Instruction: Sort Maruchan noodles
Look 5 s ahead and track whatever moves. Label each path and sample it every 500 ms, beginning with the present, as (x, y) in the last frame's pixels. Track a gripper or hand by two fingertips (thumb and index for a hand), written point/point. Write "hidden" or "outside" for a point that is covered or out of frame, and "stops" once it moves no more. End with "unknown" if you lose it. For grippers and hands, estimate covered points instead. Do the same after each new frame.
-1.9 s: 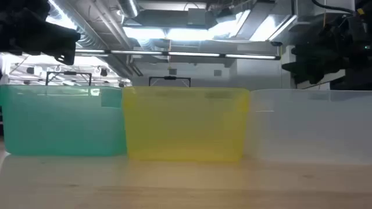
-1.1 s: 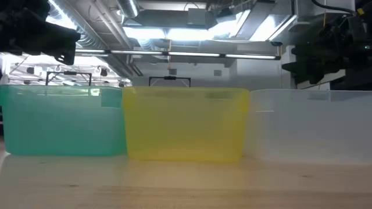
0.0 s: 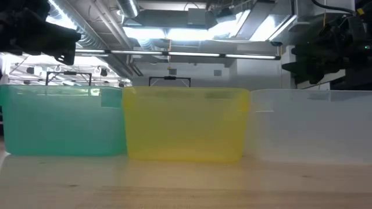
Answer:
robot's left gripper: (80, 36)/(76, 33) (92, 43)/(90, 41) (88, 35)/(85, 32) outside outside outside (100, 7)/outside (85, 59)/(91, 58) (65, 93)/(70, 95) (59, 108)/(68, 112) (61, 120)/(69, 125)
robot's right gripper: (293, 51)/(285, 66) (293, 51)/(285, 66) (292, 51)/(284, 66) (290, 51)/(284, 65) (291, 46)/(284, 65) (291, 35)/(284, 58) (287, 38)/(285, 59) (285, 49)/(285, 68) stops

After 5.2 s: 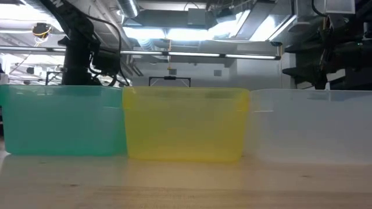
red and white noodle packet: hidden hidden hidden hidden hidden hidden hidden (124, 75) (147, 22) (190, 3) (231, 25)
robot's left gripper: (65, 122)/(74, 126) (65, 126)/(75, 130) (67, 132)/(76, 134) (68, 133)/(75, 136) (73, 134)/(75, 135) (75, 131)/(75, 131) (91, 111)/(91, 110) (104, 86)/(104, 86) (129, 40)/(129, 40) (179, 21)/(179, 20) (222, 42)/(222, 42)

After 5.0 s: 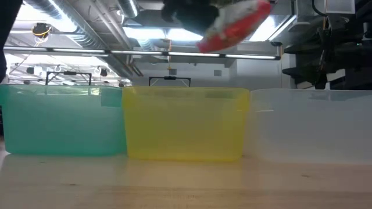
red and white noodle packet: (234, 26) (271, 51) (295, 75) (296, 80) (297, 95) (298, 126) (299, 145) stops
robot's left gripper: (225, 44)/(224, 44) (242, 71)/(242, 71) (250, 89)/(250, 89) (248, 94)/(248, 94) (243, 97)/(243, 97) (241, 98)/(241, 98) (232, 60)/(232, 59) (197, 71)/(196, 70) (207, 85)/(210, 83) (228, 90)/(221, 96) (229, 111)/(219, 117)
robot's right gripper: (286, 52)/(285, 71) (286, 52)/(285, 71) (286, 52)/(285, 71) (286, 52)/(285, 71) (286, 52)/(285, 71) (287, 51)/(284, 70) (286, 52)/(284, 70) (286, 56)/(284, 74) stops

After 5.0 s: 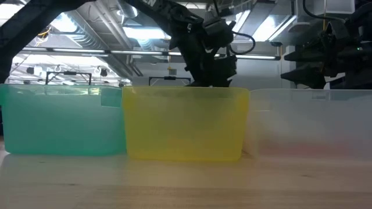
maroon and beige noodle packet: hidden hidden hidden hidden hidden (202, 86) (197, 63) (188, 61) (181, 75) (178, 93) (180, 111)
robot's left gripper: (229, 111)/(219, 117) (230, 128)/(220, 135) (223, 134)/(217, 138) (217, 136)/(216, 136) (222, 106)/(222, 106) (220, 68)/(220, 68) (223, 39)/(223, 39) (221, 28)/(221, 28) (219, 49)/(219, 49) (216, 63)/(216, 63) (219, 61)/(213, 63)

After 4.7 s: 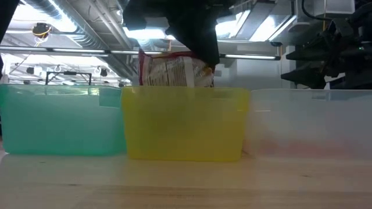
maroon and beige noodle packet: (177, 100) (181, 119) (184, 135) stops
human hand: outside outside outside outside (361, 73)/(360, 78) (352, 77)/(354, 82) (349, 78)/(352, 83) (348, 80)/(351, 85) (348, 80)/(350, 85) (347, 81)/(348, 85) (347, 81)/(344, 85)
robot's left gripper: (216, 64)/(215, 65) (223, 58)/(216, 60) (195, 57)/(191, 57) (176, 35)/(176, 33) (213, 74)/(215, 75) (230, 90)/(233, 91) (231, 99)/(234, 98) (228, 108)/(233, 107) (221, 80)/(225, 76) (198, 17)/(203, 14) (186, 18)/(190, 14)
robot's right gripper: (287, 58)/(284, 76) (288, 57)/(284, 76) (288, 57)/(284, 76) (288, 58)/(284, 76) (288, 58)/(284, 77) (288, 58)/(284, 77) (288, 58)/(284, 77) (288, 58)/(284, 77) (282, 80)/(291, 89) (270, 88)/(271, 88) (273, 116)/(273, 116)

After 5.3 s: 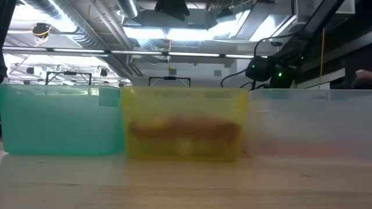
green translucent plastic bin: (63, 120) (63, 120) (63, 120) (63, 120) (63, 120) (62, 120) (56, 120) stops
robot's left gripper: (185, 20)/(189, 15) (183, 22)/(186, 18) (187, 55)/(190, 52) (184, 101)/(187, 102) (176, 85)/(180, 84) (172, 67)/(176, 64) (173, 78)/(174, 76) (184, 101)/(180, 103) (190, 117)/(183, 118) (188, 129)/(179, 130) (187, 131)/(180, 132)
robot's right gripper: (261, 131)/(261, 131) (224, 119)/(224, 119) (235, 63)/(235, 63) (251, 57)/(254, 61) (239, 109)/(247, 110) (214, 124)/(219, 127) (206, 75)/(210, 79) (235, 43)/(238, 47) (239, 49)/(241, 53) (242, 56)/(244, 60) (240, 55)/(242, 59)

